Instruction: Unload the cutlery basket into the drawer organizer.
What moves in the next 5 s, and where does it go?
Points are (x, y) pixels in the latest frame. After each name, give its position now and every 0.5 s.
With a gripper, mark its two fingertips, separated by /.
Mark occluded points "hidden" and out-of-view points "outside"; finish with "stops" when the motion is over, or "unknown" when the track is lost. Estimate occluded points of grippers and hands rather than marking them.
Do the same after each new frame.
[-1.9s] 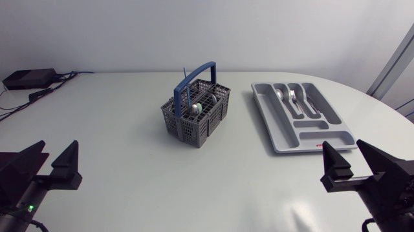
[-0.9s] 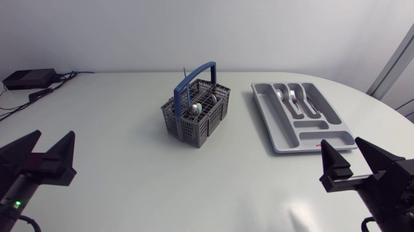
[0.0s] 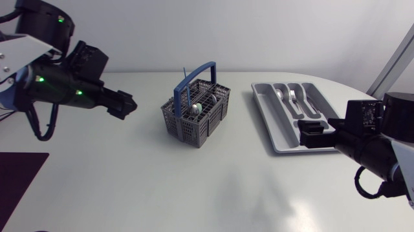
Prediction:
grey cutlery basket with blue handle: (196, 110) (196, 110) (195, 110) (191, 114) (180, 139) (179, 141) (180, 141) (182, 140) (189, 135) (195, 129) (197, 126)
white plastic spoon: (213, 108) (213, 108) (213, 108) (209, 113) (193, 141) (192, 144) (193, 143) (194, 143) (197, 140) (198, 137) (199, 135)
long blue straw: (188, 92) (188, 92) (187, 92) (184, 95) (168, 117) (171, 117) (172, 117) (173, 116) (185, 111) (198, 107) (201, 105)
green plastic spoon: (198, 116) (198, 116) (197, 116) (191, 121) (167, 150) (166, 152) (167, 151) (168, 150) (171, 142) (175, 133) (176, 130)
teal-blue slim utensil: (189, 105) (189, 105) (189, 105) (184, 108) (160, 137) (160, 139) (161, 137) (162, 136) (169, 129) (176, 122) (178, 119)
robot's left gripper: (114, 102)/(139, 113) (166, 96)/(180, 104) (173, 98)/(184, 103) (173, 103)/(178, 105) (146, 131)/(150, 135) (123, 115)/(139, 134) (114, 153)/(119, 158) (134, 153)/(137, 157) (149, 135)/(152, 138) (163, 120)/(167, 123) (160, 130)/(164, 133)
robot's right gripper: (296, 123)/(328, 122) (283, 131)/(312, 121) (279, 134)/(306, 120) (278, 136)/(305, 122) (268, 136)/(293, 121) (244, 129)/(265, 114) (231, 118)/(240, 112) (220, 123)/(225, 120) (230, 130)/(234, 127) (236, 135)/(240, 132) (236, 133)/(240, 130)

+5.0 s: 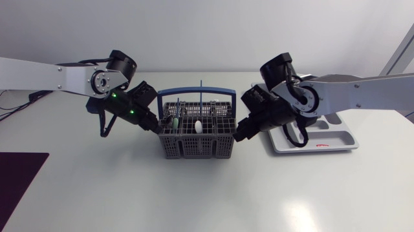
white plastic spoon: (199, 135) (200, 134) (200, 134) (200, 134) (200, 134) (200, 134) (200, 134) (199, 133) (199, 133) (199, 123) (208, 111)
robot's left gripper: (160, 130)/(164, 133) (155, 130)/(159, 133) (134, 106)/(148, 121) (157, 110)/(162, 139) (168, 104)/(161, 136) (182, 117)/(188, 139) (190, 123)/(206, 133) (195, 127)/(207, 132) (200, 134)/(204, 136) (199, 121)/(202, 123) (204, 115)/(207, 118)
robot's right gripper: (236, 133)/(240, 130) (240, 132)/(249, 127) (249, 127)/(270, 113) (249, 137)/(269, 121) (250, 140)/(269, 123) (248, 148)/(266, 129) (248, 153)/(266, 133) (251, 158)/(269, 138) (252, 164)/(270, 143) (253, 161)/(272, 140) (253, 151)/(274, 125)

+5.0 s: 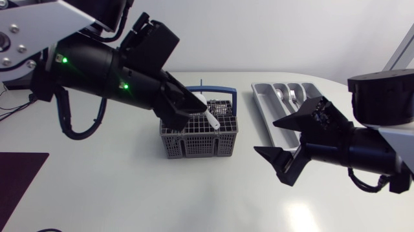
white plastic spoon: (208, 111) (226, 157) (227, 161) (227, 165) (255, 157) (290, 147) (319, 137) (326, 133) (329, 132) (320, 141) (318, 143)
robot's left gripper: (204, 115)/(207, 118) (219, 165)/(219, 171) (221, 174)/(220, 180) (221, 174)/(220, 180) (220, 161)/(220, 180) (177, 89)/(191, 112) (146, 103)/(162, 124) (146, 109)/(161, 130) (148, 113)/(163, 133) (147, 115)/(163, 135) (137, 103)/(153, 121)
robot's right gripper: (253, 151)/(274, 125) (235, 174)/(249, 136) (229, 183)/(237, 151) (225, 174)/(227, 165) (224, 172)/(225, 172) (271, 160)/(271, 160) (318, 141)/(318, 141) (325, 141)/(325, 141) (327, 133)/(327, 133) (324, 140)/(326, 128) (329, 139)/(338, 115)

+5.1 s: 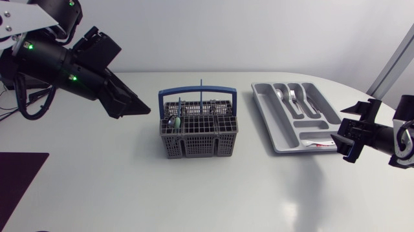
long blue straw: (201, 104) (201, 104) (201, 104) (201, 104) (201, 104) (200, 104) (198, 98) (195, 76) (201, 69) (213, 77) (227, 88)
robot's left gripper: (138, 103)/(154, 122) (160, 109)/(176, 130) (174, 70)/(191, 85) (190, 80)/(206, 92) (195, 79)/(210, 90) (200, 85)/(205, 89) (201, 86)/(203, 87) (196, 53)/(198, 55) (183, 10)/(187, 11) (194, 33)/(196, 34) (226, 58)/(229, 60)
robot's right gripper: (330, 137)/(341, 113) (329, 133)/(347, 106) (322, 143)/(340, 113) (311, 149)/(328, 120) (305, 150)/(322, 121) (305, 150)/(321, 120) (306, 150)/(324, 120) (306, 156)/(323, 124) (296, 143)/(319, 110) (258, 122)/(280, 87) (239, 120)/(255, 90)

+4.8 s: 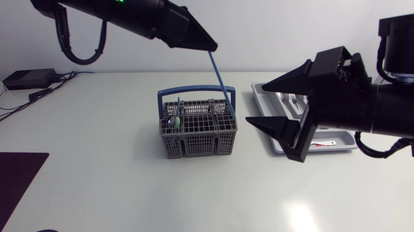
long blue straw: (222, 84) (235, 94) (237, 101) (240, 106) (262, 105) (284, 101) (276, 108) (271, 118) (271, 122) stops
robot's left gripper: (215, 54)/(218, 56) (230, 64)/(233, 66) (232, 78)/(235, 80) (228, 75)/(237, 80) (173, 30)/(195, 37) (154, 87)/(170, 109) (153, 98)/(171, 123) (153, 101)/(171, 126) (156, 107)/(173, 133) (151, 104)/(166, 132) (146, 113)/(161, 139)
robot's right gripper: (244, 122)/(262, 89) (231, 118)/(242, 95) (231, 112)/(236, 101) (232, 111)/(233, 110) (267, 107)/(267, 106) (281, 100)/(281, 100) (272, 111)/(272, 111) (266, 115)/(279, 114) (272, 112)/(291, 109) (263, 117)/(282, 108) (214, 120)/(234, 110)

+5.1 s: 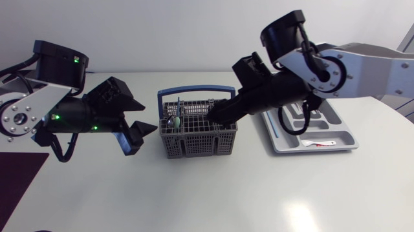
green plastic spoon: (177, 130) (177, 130) (177, 130) (177, 130) (177, 130) (177, 130) (177, 127) (177, 125) (179, 115) (177, 111) (213, 104)
robot's left gripper: (145, 113)/(160, 139) (143, 115)/(157, 141) (136, 119)/(150, 144) (134, 118)/(148, 143) (134, 117)/(148, 142) (134, 117)/(149, 142) (135, 120)/(149, 145) stops
robot's right gripper: (206, 119)/(225, 110) (185, 119)/(203, 112) (176, 123)/(189, 120) (176, 121)/(184, 119) (174, 121)/(179, 119) (175, 122)/(177, 121) (175, 120)/(175, 120) (175, 120)/(176, 119) (178, 105)/(178, 105) (175, 102)/(176, 102) (183, 87)/(184, 87)

